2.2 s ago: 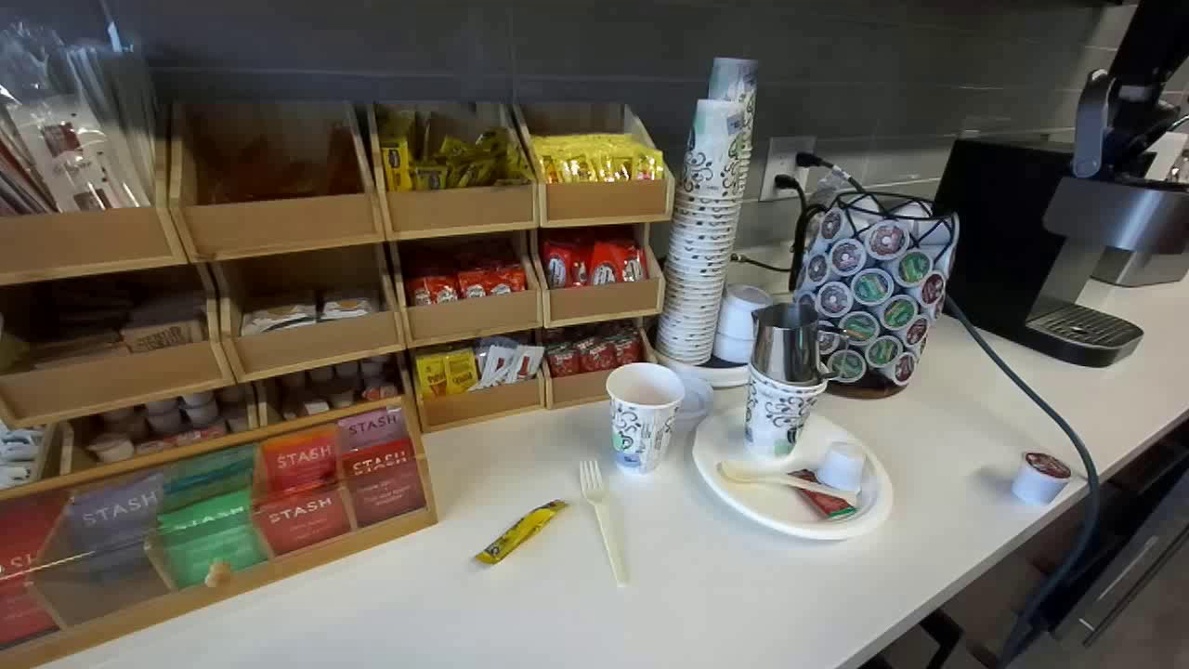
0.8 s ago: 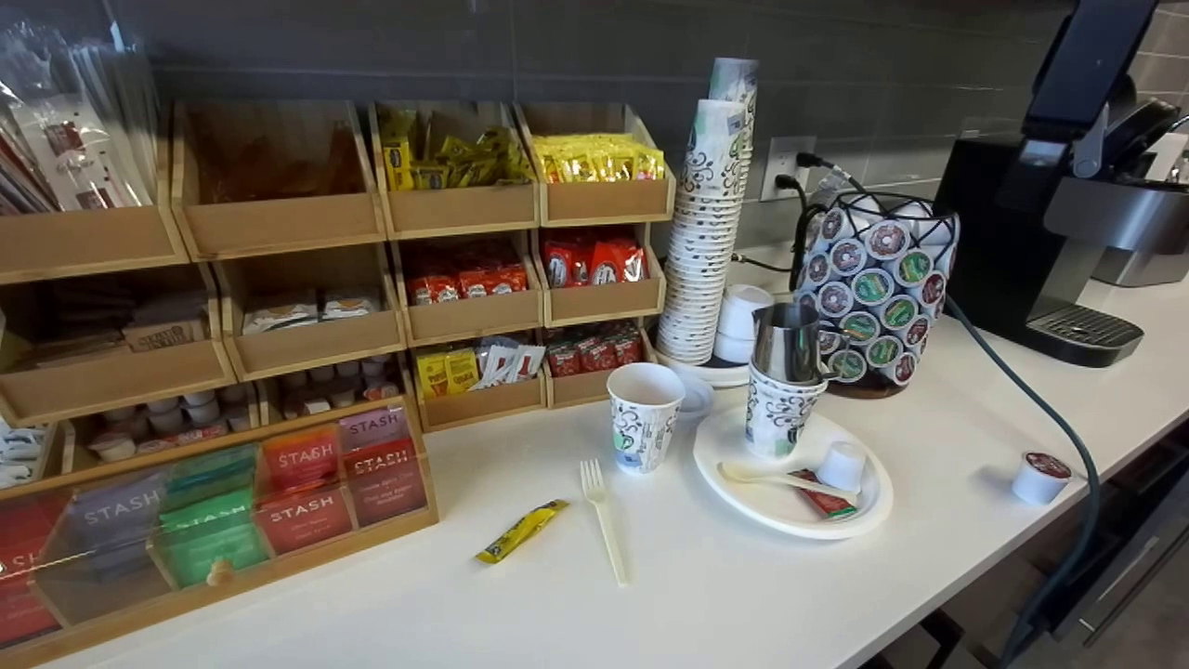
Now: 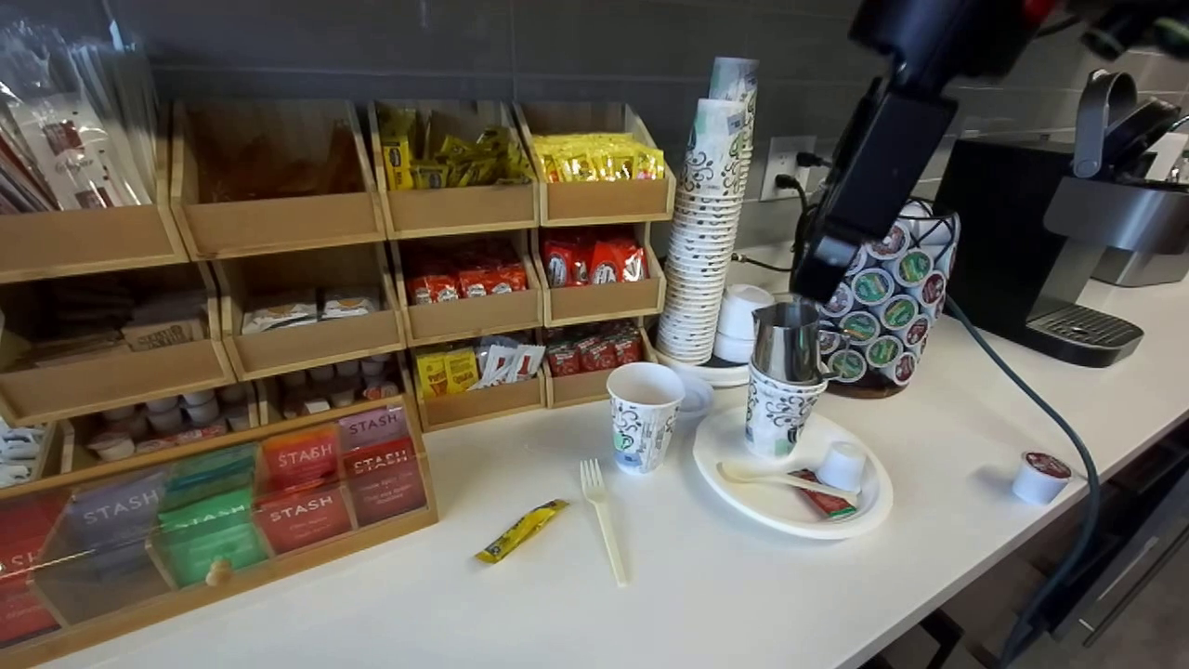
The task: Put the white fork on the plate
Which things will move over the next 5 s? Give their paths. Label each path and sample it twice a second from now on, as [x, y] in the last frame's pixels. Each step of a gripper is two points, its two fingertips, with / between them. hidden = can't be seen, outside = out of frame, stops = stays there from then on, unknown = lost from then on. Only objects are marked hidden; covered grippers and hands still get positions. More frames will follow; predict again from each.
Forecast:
gripper: [812, 251]/[806, 301] [761, 448]/[774, 555] [752, 427]/[726, 520] [712, 472]/[642, 533] [690, 482]/[609, 529] [666, 486]/[583, 512] [657, 502]/[583, 520] [632, 513]/[576, 527] [628, 513]/[589, 521] [593, 513]/[592, 513] [617, 506]/[610, 508]

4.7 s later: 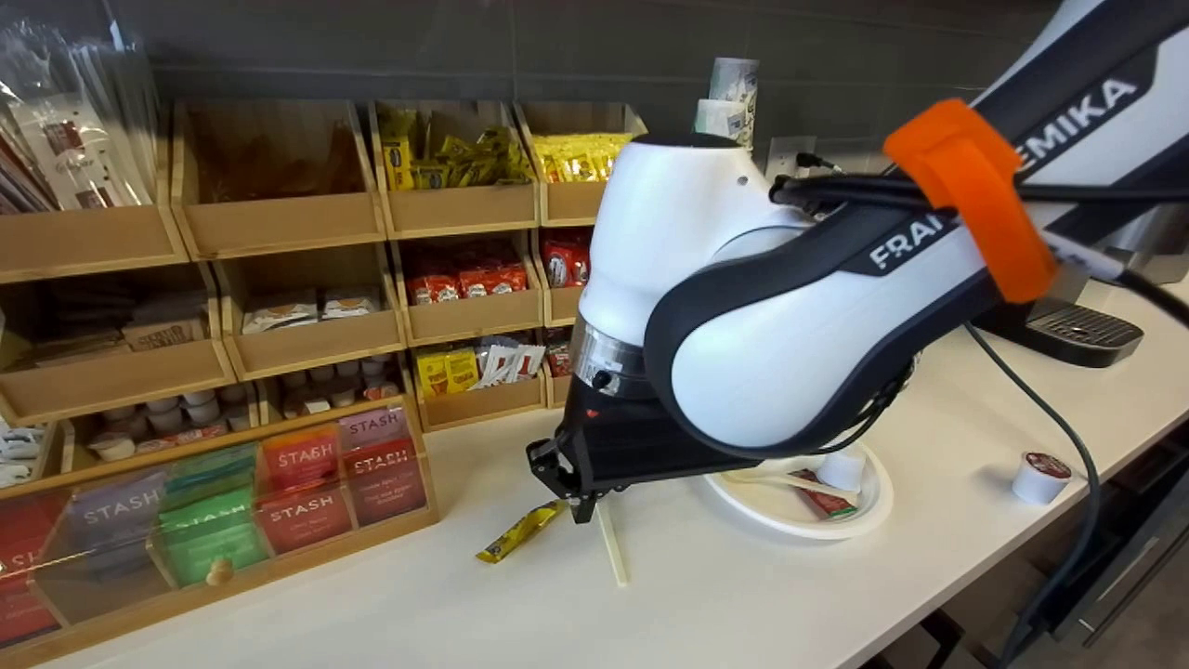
white plastic fork: [604, 520] [604, 520] [604, 520] [604, 520] [591, 526] [597, 531] [692, 509] [757, 495] [803, 486] [826, 480] [805, 495]
gripper: [581, 514]/[580, 514] [646, 507]/[625, 514] [673, 516]/[606, 530] [651, 522]/[578, 527] [613, 528]/[588, 530] [599, 540]/[589, 543] [710, 512]/[704, 518] [846, 486]/[846, 495] [860, 475]/[860, 485] [843, 476]/[840, 485] [821, 473]/[813, 491]

